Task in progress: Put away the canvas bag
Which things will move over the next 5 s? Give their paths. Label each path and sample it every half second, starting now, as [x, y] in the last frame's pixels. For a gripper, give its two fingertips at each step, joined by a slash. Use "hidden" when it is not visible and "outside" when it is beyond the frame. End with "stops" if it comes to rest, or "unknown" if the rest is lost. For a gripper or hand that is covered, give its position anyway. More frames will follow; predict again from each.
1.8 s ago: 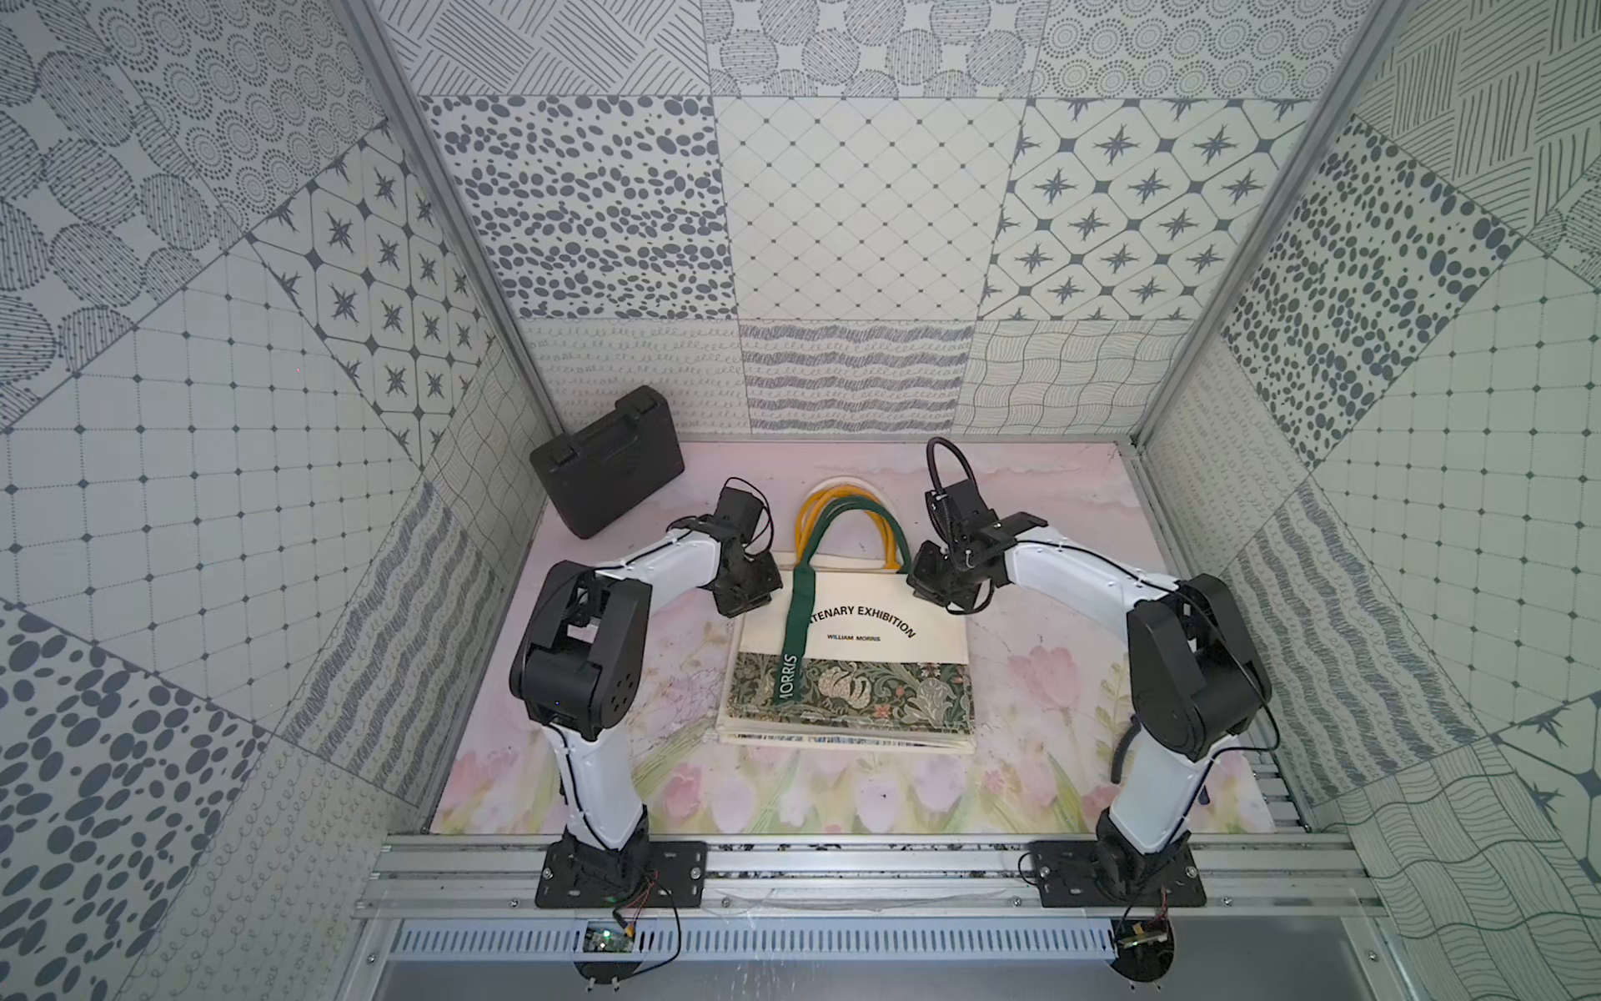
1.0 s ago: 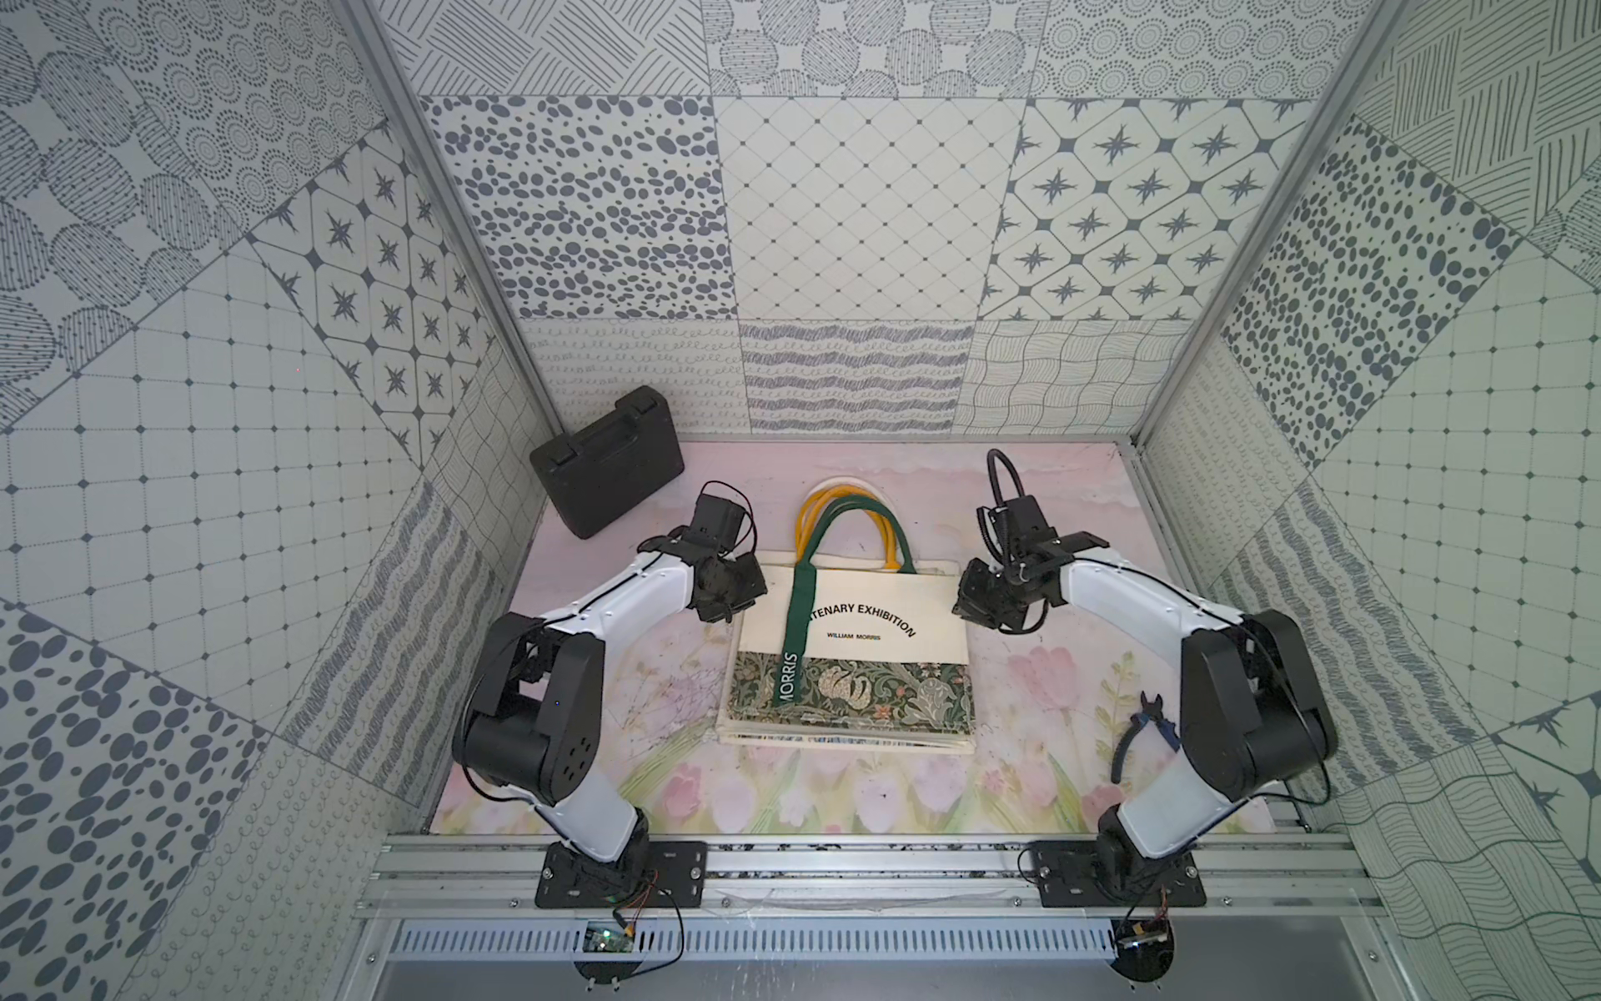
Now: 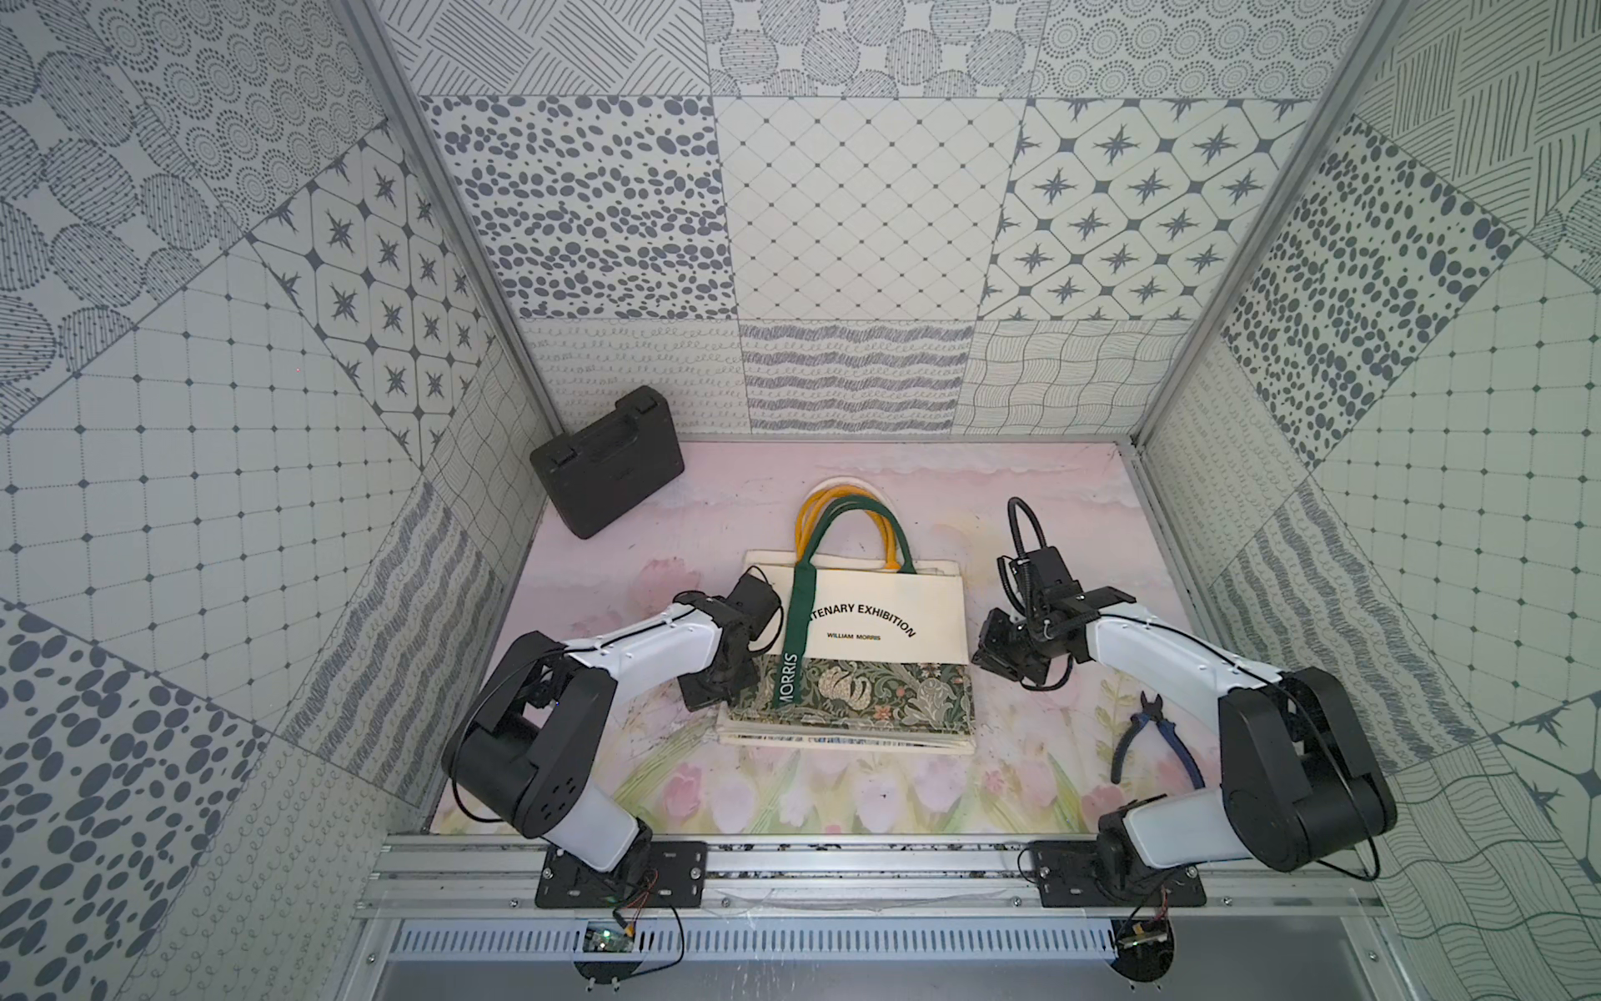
robot's left gripper: [714, 697]/[715, 697] [716, 695]/[717, 694] [725, 693]/[725, 693] [740, 690]/[740, 690] [744, 688]/[745, 688] [749, 668]/[749, 668] [738, 657]/[739, 657] [742, 664]/[742, 663] [741, 657]/[742, 657] [734, 662]/[750, 657] [735, 675]/[751, 669]
robot's right gripper: [973, 659]/[981, 664] [975, 661]/[982, 665] [978, 663]/[985, 667] [994, 665]/[1001, 670] [991, 672]/[996, 677] [986, 630]/[992, 634] [986, 625]/[993, 629] [972, 623]/[978, 627] [979, 623]/[986, 628] [1013, 643]/[1021, 649] [1006, 666]/[1015, 671]

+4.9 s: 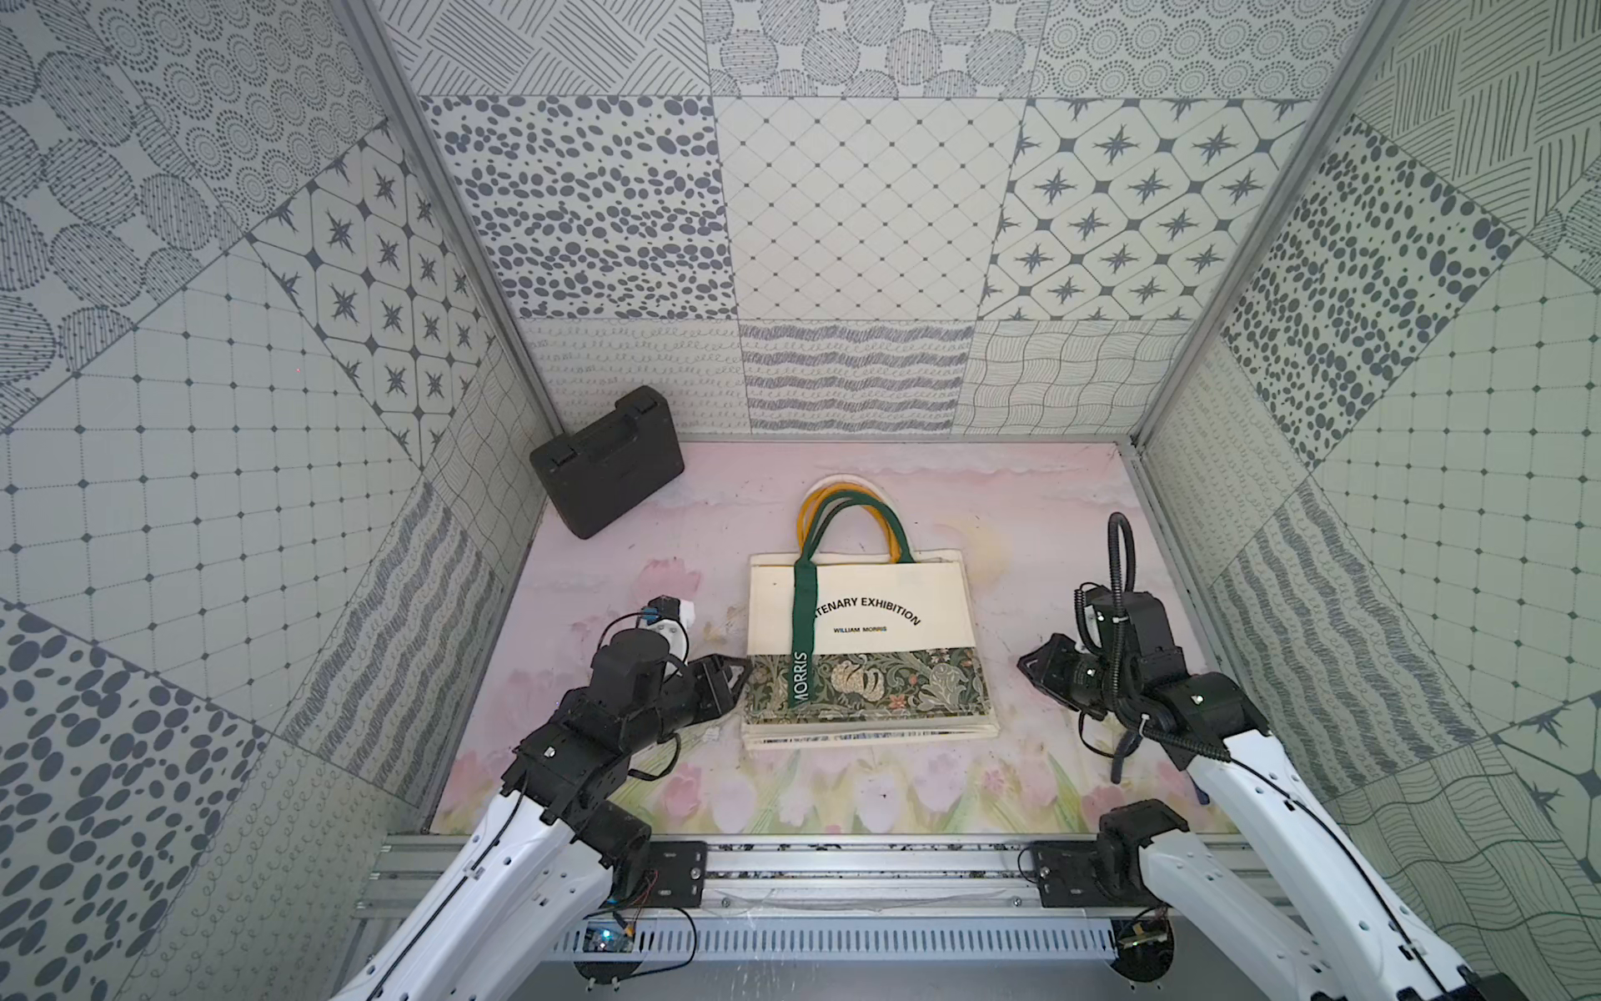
robot's left gripper: [731, 671]/[750, 665] [757, 677]/[773, 671] [774, 693]/[786, 686] [772, 694]/[784, 687] [773, 693]/[786, 686] [777, 695]/[783, 691] [789, 691]/[789, 691] [761, 675]/[762, 674] [722, 658]/[730, 653] [653, 601]/[714, 574] [642, 644]/[705, 640]
robot's right gripper: [1018, 663]/[1027, 669] [930, 677]/[938, 681] [826, 665]/[832, 668] [800, 701]/[805, 703] [823, 706]/[830, 709] [937, 672]/[946, 677] [938, 684]/[949, 690] [956, 674]/[967, 681] [958, 666]/[972, 673] [999, 545]/[1065, 555] [1038, 589]/[1101, 595]

